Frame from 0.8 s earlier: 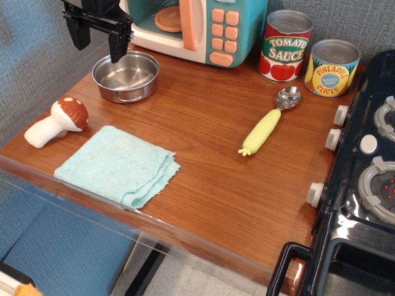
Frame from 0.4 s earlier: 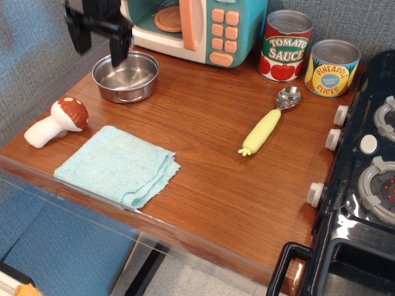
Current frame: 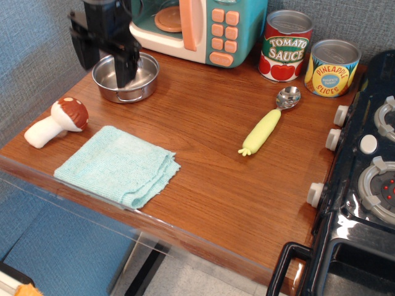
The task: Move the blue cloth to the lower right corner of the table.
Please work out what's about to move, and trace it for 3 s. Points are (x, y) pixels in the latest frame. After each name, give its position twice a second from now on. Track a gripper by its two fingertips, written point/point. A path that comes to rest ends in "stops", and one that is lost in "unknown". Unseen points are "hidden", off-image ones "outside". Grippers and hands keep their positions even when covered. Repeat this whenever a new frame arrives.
light blue cloth: (117, 166) (117, 166) (117, 168) (184, 195) (232, 214) (240, 216) (240, 216)
black robot gripper: (88, 69)/(123, 86) (88, 135)/(120, 155) (90, 164)/(120, 186) (153, 185)/(189, 209) (199, 206)/(239, 232) (197, 165)/(243, 187) (187, 117)/(238, 134)

